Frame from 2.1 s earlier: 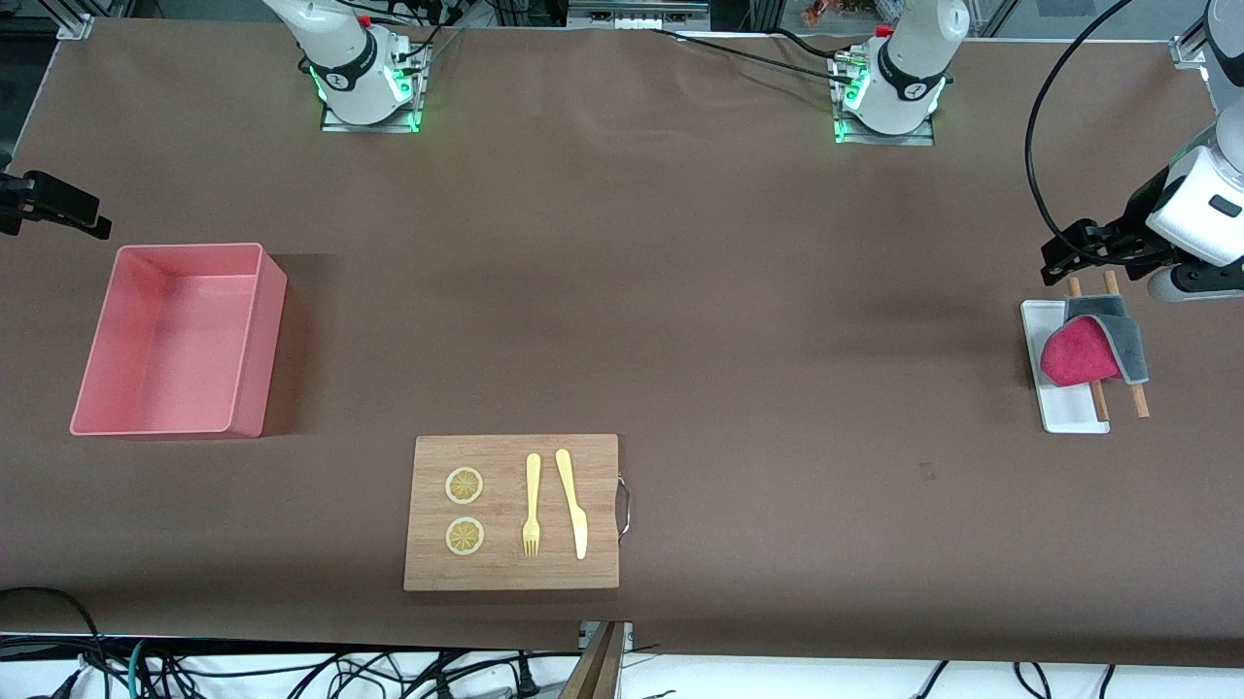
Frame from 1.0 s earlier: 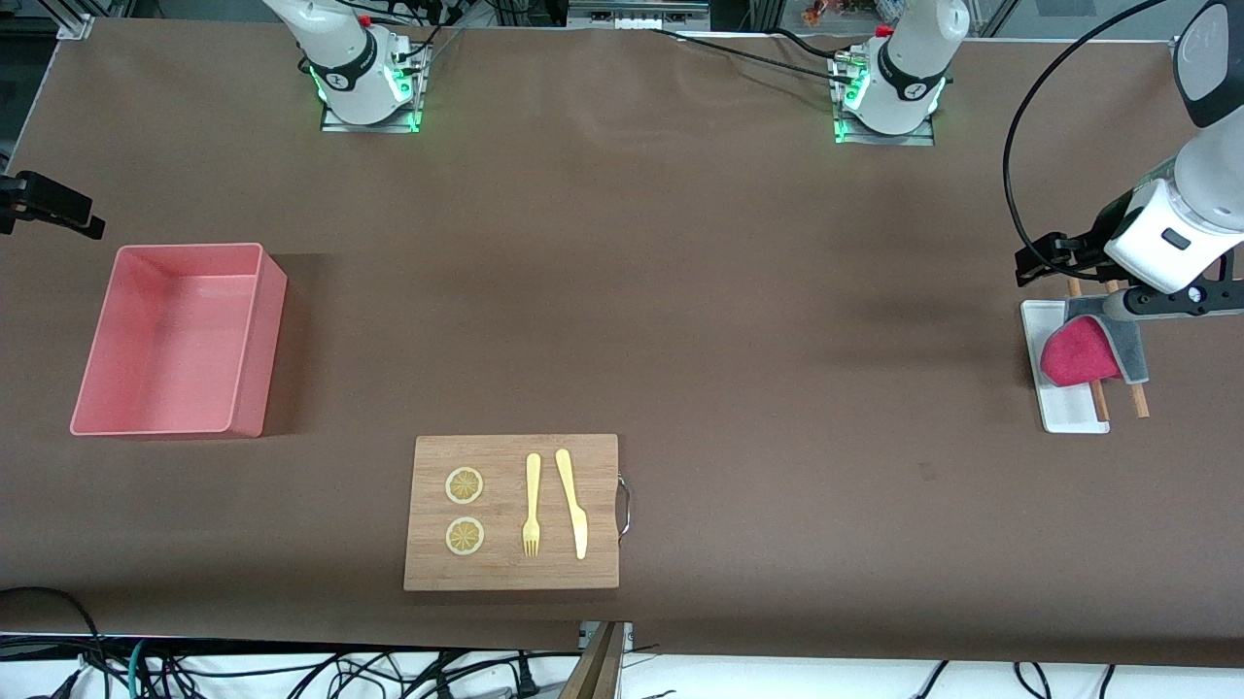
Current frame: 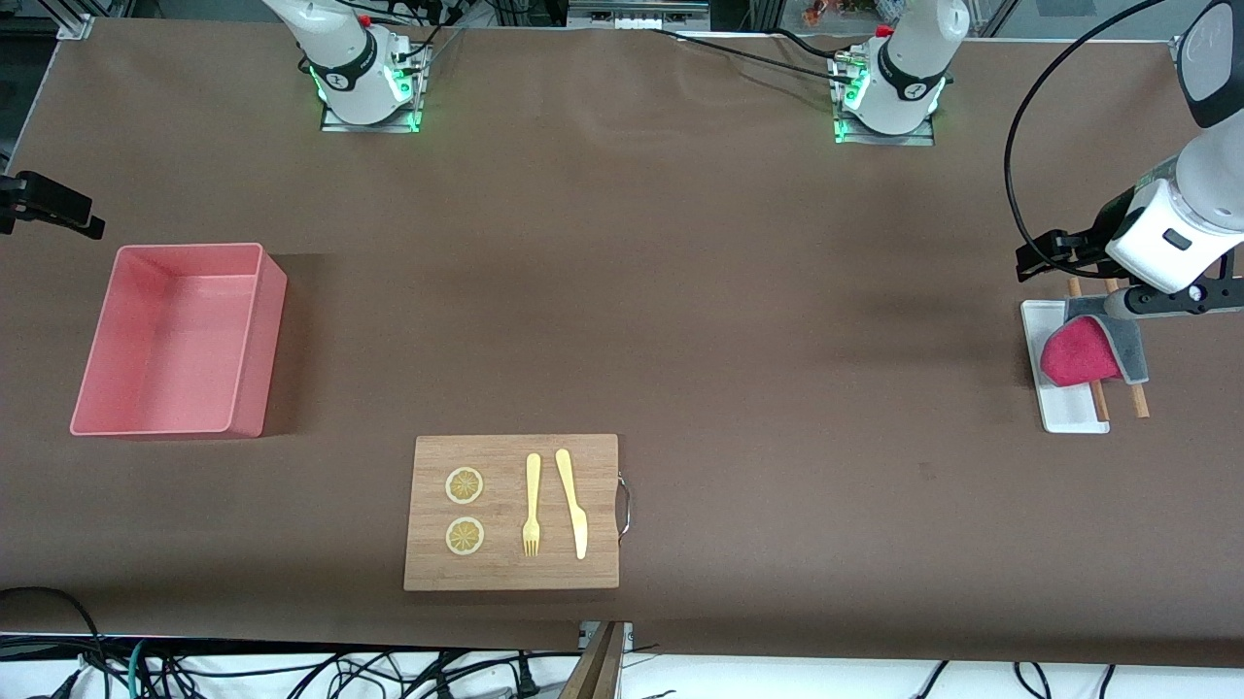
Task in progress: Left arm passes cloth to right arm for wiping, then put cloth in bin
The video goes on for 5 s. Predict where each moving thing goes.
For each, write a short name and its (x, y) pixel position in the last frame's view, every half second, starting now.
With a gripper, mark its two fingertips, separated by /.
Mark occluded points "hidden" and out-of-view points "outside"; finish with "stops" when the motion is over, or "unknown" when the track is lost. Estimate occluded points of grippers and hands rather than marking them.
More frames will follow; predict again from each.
grey and pink cloth: (1094, 344) (1094, 344) (1094, 344) (1094, 344) (1094, 344) (1094, 344) (1094, 344) (1094, 344) (1094, 344) (1087, 343) (1020, 346)
robot's left gripper: (1023, 274)/(1097, 267) (1096, 286)/(1180, 265) (1125, 325)/(1192, 290) (1108, 371)/(1142, 349) (1122, 369)/(1152, 352) (1115, 389)/(1145, 374) (1116, 386)/(1146, 370) (1118, 380)/(1144, 367) (1128, 374)/(1132, 372) (1137, 361)/(1138, 361) (1102, 328)/(1103, 327)
robot's right gripper: (14, 226)/(98, 231) (14, 226)/(98, 231) (14, 226)/(97, 231) (14, 226)/(98, 231) (14, 226)/(98, 231) (14, 226)/(98, 231) (14, 226)/(97, 231) (7, 225)/(91, 231) (14, 230)/(96, 236) (39, 241)/(120, 245) (72, 253)/(150, 254)

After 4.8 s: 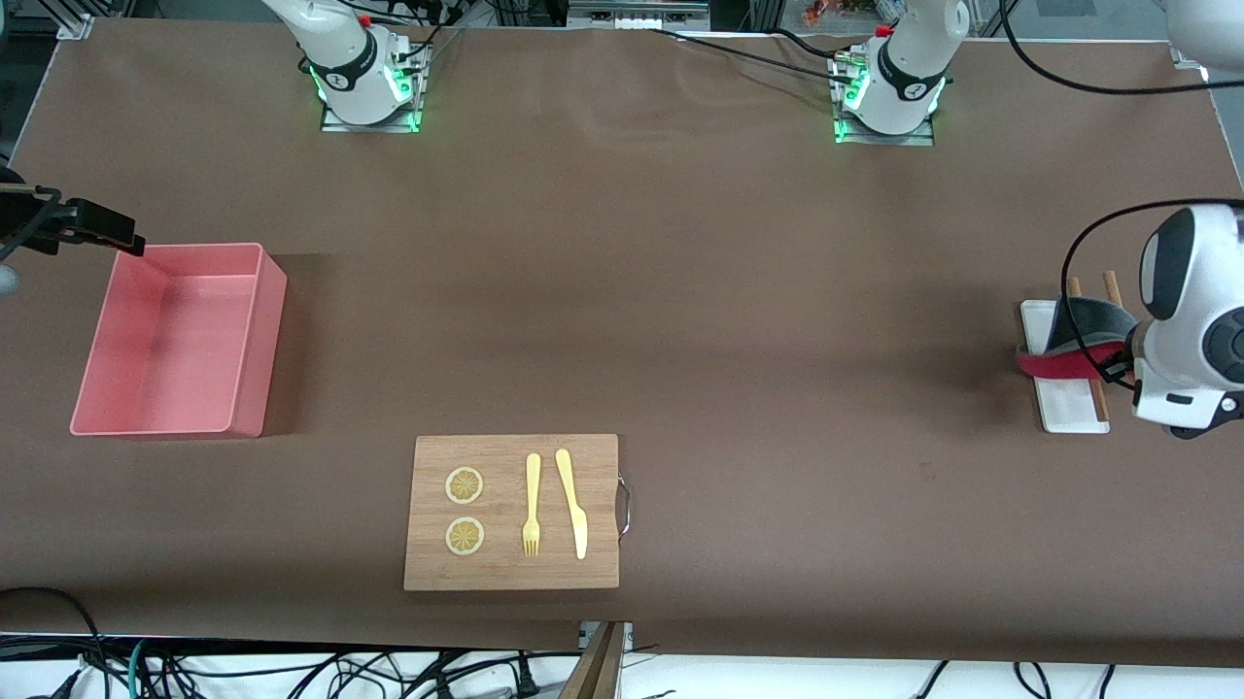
grey and pink cloth: (1081, 342) (959, 349) (835, 318) (686, 317) (570, 319) (548, 306) stops
robot's left gripper: (1131, 348)/(1132, 347) (1039, 300)/(1040, 299) (858, 266)/(859, 266) (685, 271)/(685, 271) (559, 263)/(560, 263) (524, 234)/(525, 234) stops
robot's right gripper: (59, 247)/(139, 248) (86, 257)/(163, 257) (181, 287)/(251, 295) (292, 312)/(353, 333) (364, 329)/(417, 359) (425, 340)/(474, 373) (444, 349)/(490, 382) (476, 358)/(521, 389) (510, 351)/(552, 378) (538, 360)/(546, 366) (542, 363)/(543, 363)

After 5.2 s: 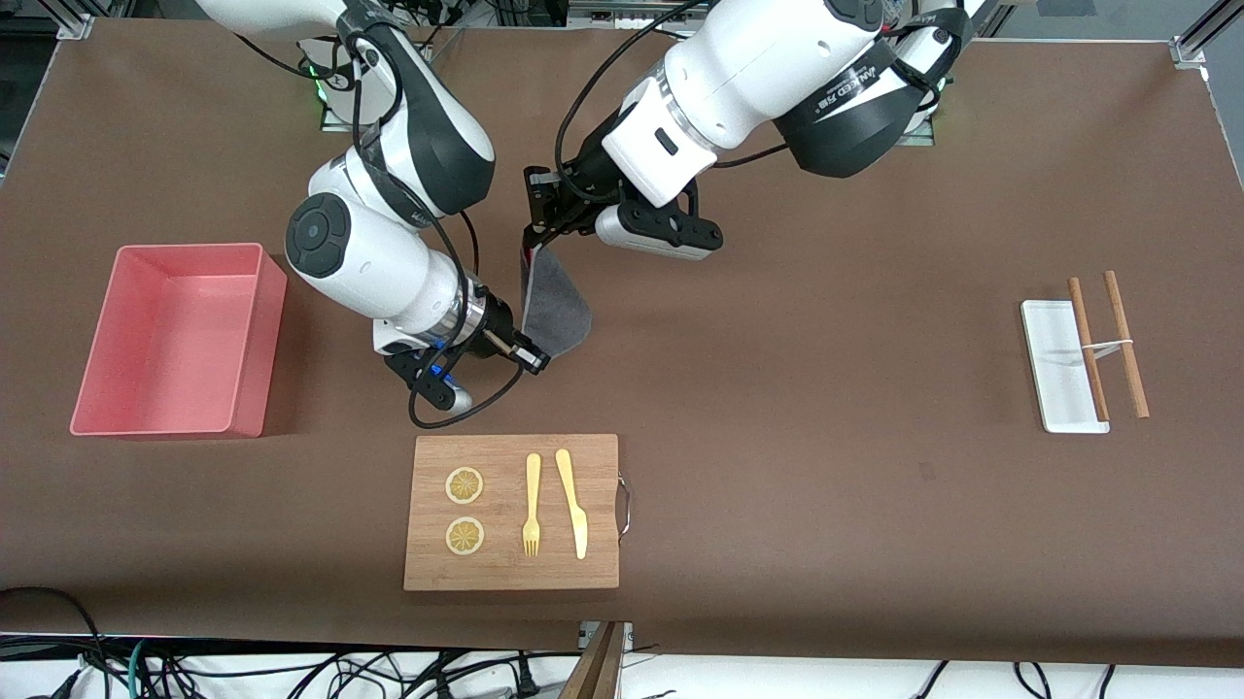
grey and pink cloth: (554, 307) (526, 388) (522, 366) (515, 354) (492, 344) (427, 345) (387, 350) (394, 347) (442, 356) (469, 359) (478, 357)
robot's left gripper: (527, 238)/(531, 238) (513, 229)/(567, 239) (633, 212)/(705, 213) (819, 230)/(898, 222) (982, 269)/(1062, 267) (1046, 280)/(1124, 288) (1074, 312)/(1158, 325) (1086, 284)/(1172, 291) (1069, 266)/(1150, 274) stops
robot's right gripper: (542, 362)/(542, 363) (529, 359)/(529, 360) (512, 337)/(513, 338) (494, 319)/(495, 320) (446, 317)/(447, 317) (355, 332)/(356, 332) (305, 354)/(306, 354) (369, 368)/(370, 368) (455, 373)/(456, 373) (541, 375)/(542, 375) (562, 370)/(562, 370)

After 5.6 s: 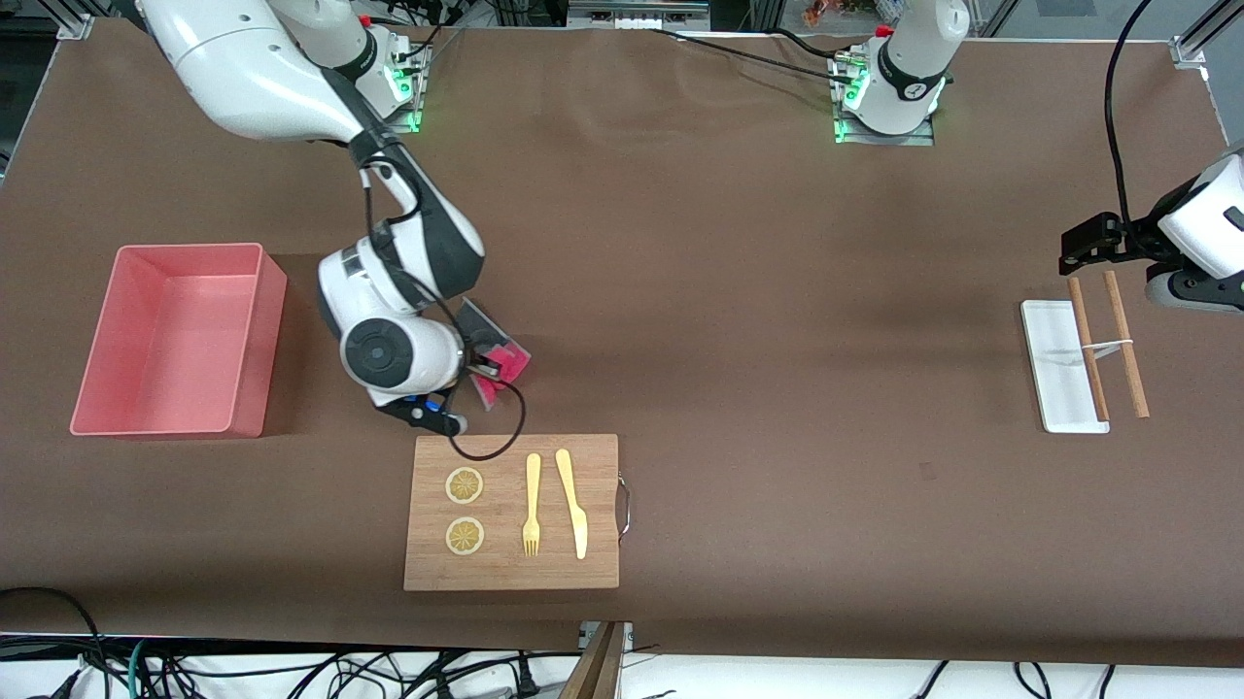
grey and pink cloth: (488, 353) (448, 353) (407, 362) (345, 364) (274, 334) (161, 296) (123, 289) (152, 304) (180, 318) (187, 319) (193, 320)
robot's right gripper: (470, 359)/(472, 360) (398, 372)/(399, 372) (341, 379)/(342, 379) (290, 360)/(291, 360) (226, 317)/(227, 317) (78, 268)/(79, 268) (34, 269)/(35, 269) (97, 292)/(98, 292) (143, 300)/(144, 300) (185, 322)/(186, 322) (211, 330)/(212, 330)

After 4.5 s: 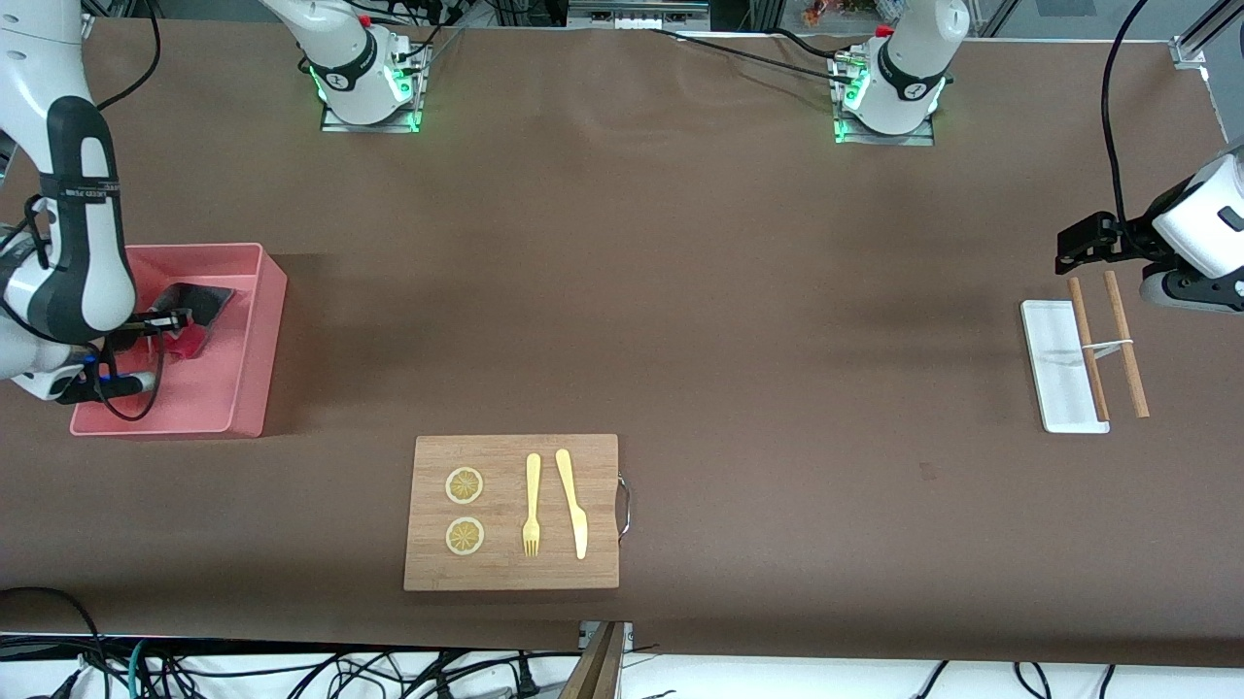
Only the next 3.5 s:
robot's right gripper: (181, 320)/(182, 320) (210, 330)/(211, 330) (195, 335)/(213, 333) (118, 321)/(175, 315) (75, 292)/(140, 281) (61, 240)/(136, 232) (31, 227)/(119, 218) (47, 223)/(135, 223)

